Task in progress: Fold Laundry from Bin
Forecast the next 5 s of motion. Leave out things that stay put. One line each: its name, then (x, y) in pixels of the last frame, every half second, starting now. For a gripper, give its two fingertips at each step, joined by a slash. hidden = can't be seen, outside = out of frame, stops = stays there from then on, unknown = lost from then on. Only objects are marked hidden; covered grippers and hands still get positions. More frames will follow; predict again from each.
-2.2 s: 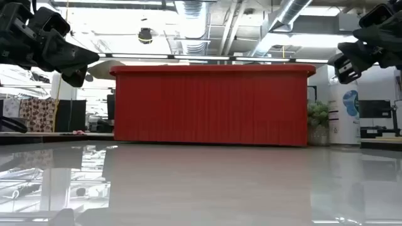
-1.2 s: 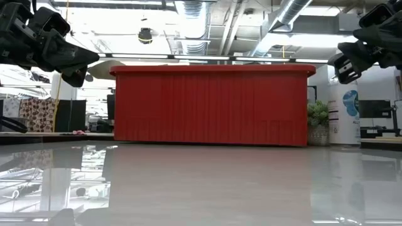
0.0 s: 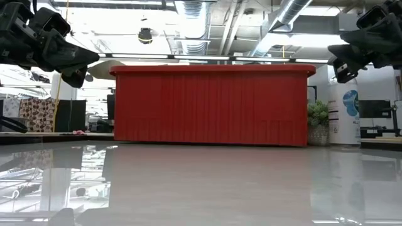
robot's left gripper: (97, 57)/(97, 57) (97, 56)/(97, 56) (95, 1)/outside outside (176, 6)/(177, 7) (171, 58)/(171, 59) (165, 73)/(164, 75) (166, 61)/(165, 63) (164, 62)/(162, 64) (158, 73)/(156, 74) (162, 69)/(159, 71)
robot's right gripper: (340, 38)/(328, 49) (341, 39)/(329, 49) (333, 10)/(322, 21) outside/(318, 15) (327, 11)/(315, 27) (327, 20)/(314, 35) (327, 25)/(314, 39) (327, 27)/(314, 40) (326, 30)/(314, 43) stops

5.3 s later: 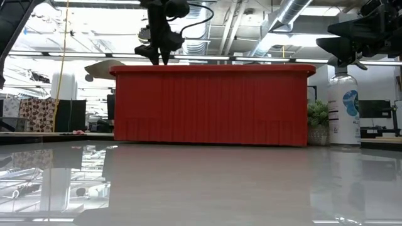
khaki shorts: (138, 80) (138, 80) (139, 82) (158, 63) (169, 26) (173, 17) (166, 52) (158, 87) (152, 109) (147, 112) (144, 113)
robot's left gripper: (166, 65)/(158, 69) (164, 69)/(156, 75) (161, 73)/(160, 74) (174, 23)/(174, 23) outside outside (168, 13)/(168, 13) (148, 55)/(148, 54) (141, 71)/(141, 65) (139, 75)/(139, 71) (138, 76)/(138, 73)
robot's right gripper: (326, 30)/(314, 43) (326, 31)/(314, 43) (326, 30)/(314, 43) (326, 30)/(313, 44) (326, 30)/(313, 44) (325, 29)/(313, 45) (316, 40)/(309, 53) (281, 59)/(280, 64) (242, 76)/(242, 76) (219, 98)/(219, 98) (213, 94)/(213, 94)

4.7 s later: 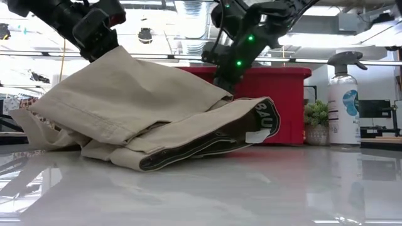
robot's left gripper: (138, 76)/(138, 73) (138, 76)/(138, 73) (138, 75)/(139, 73) (139, 69)/(138, 68) (131, 37)/(123, 29) (122, 60)/(80, 74) (170, 98)/(108, 146) (193, 129)/(165, 157) (168, 110)/(155, 117) (177, 121)/(142, 144) (182, 136)/(149, 161)
robot's right gripper: (213, 96)/(213, 96) (217, 96)/(217, 96) (222, 95)/(222, 95) (210, 79)/(211, 75) (240, 45)/(235, 46) (261, 52)/(243, 49) (289, 32)/(265, 38) (334, 6)/(296, 21) outside/(332, 1) stops

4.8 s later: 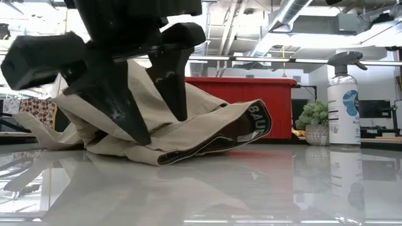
khaki shorts: (146, 116) (146, 119) (146, 119) (157, 100) (161, 93) (165, 85) (172, 78) (160, 72) (129, 53) (100, 44) (122, 44)
robot's left gripper: (182, 124)/(149, 148) (171, 151)/(144, 173) (167, 147)/(166, 147) (188, 35)/(188, 35) outside outside outside outside outside outside outside
robot's right gripper: outside/(332, 1) outside/(332, 2) outside/(332, 1) outside/(311, 0) (256, 2)/(252, 13) (235, 45)/(234, 45) outside outside outside outside/(249, 8) outside

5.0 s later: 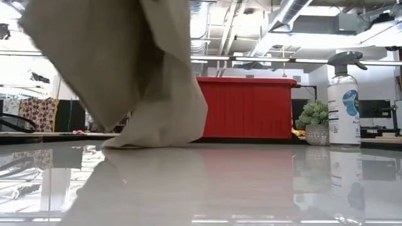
khaki shorts: (122, 44) (174, 35) (166, 35) (162, 31) (162, 31) (161, 49) (152, 57) (184, 59) (192, 54) (188, 50) (167, 72)

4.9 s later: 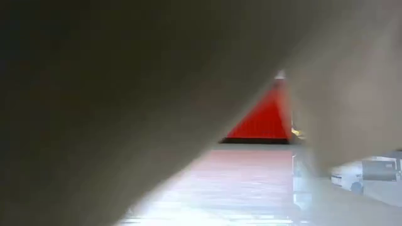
khaki shorts: (163, 69) (182, 82) (160, 85) (186, 85) (178, 80) (119, 69) (169, 90) (170, 112) (152, 121) (137, 133) (129, 141)
robot's left gripper: outside outside outside outside outside outside outside (75, 17)/(75, 17) (77, 50)/(77, 50) (81, 42)/(88, 31) (104, 2)/outside
robot's right gripper: outside outside outside outside outside outside outside (255, 24)/(256, 25) (247, 67)/(250, 69) (242, 50)/(248, 62) (275, 62)/(272, 73)

